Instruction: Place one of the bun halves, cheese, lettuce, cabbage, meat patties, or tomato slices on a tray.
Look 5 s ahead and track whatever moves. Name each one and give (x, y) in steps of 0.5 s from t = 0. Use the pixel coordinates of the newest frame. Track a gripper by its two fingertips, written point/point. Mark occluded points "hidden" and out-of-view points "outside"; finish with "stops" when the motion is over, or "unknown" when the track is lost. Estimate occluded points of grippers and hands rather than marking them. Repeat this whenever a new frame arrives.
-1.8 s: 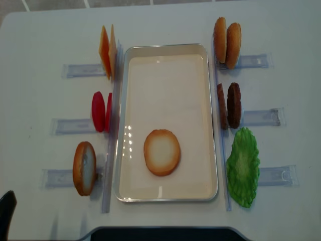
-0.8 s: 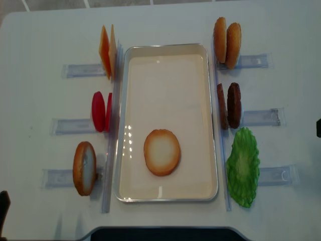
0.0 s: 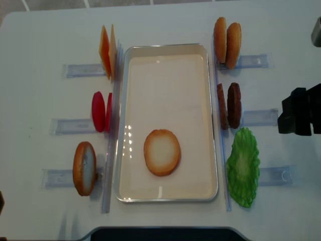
green lettuce leaf: (246, 164) (246, 164) (246, 164) (246, 164) (245, 164) (245, 164) (223, 144) (187, 120) (156, 125) (140, 133) (142, 141)
right gripper: (280, 132)/(315, 133) (260, 139)/(294, 139) (240, 146)/(273, 146) (236, 152)/(268, 151) (240, 155)/(259, 154) (249, 154)/(256, 153) (229, 132)/(233, 131) (193, 107)/(197, 106) (158, 114)/(162, 113) (142, 122)/(146, 121) (146, 129)/(150, 128)

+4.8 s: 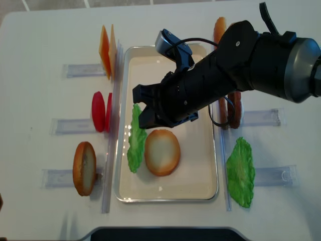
green lettuce leaf: (137, 138) (150, 144) (157, 147) (161, 147) (165, 147) stops
right gripper: (140, 128)/(144, 127) (155, 132)/(158, 130) (167, 133)/(171, 132) (171, 134)/(174, 132) (173, 135)/(195, 131) (176, 120)/(205, 114) (207, 100)/(236, 96) (245, 81)/(274, 78) (282, 69)/(311, 69) (291, 92)/(319, 91) outside

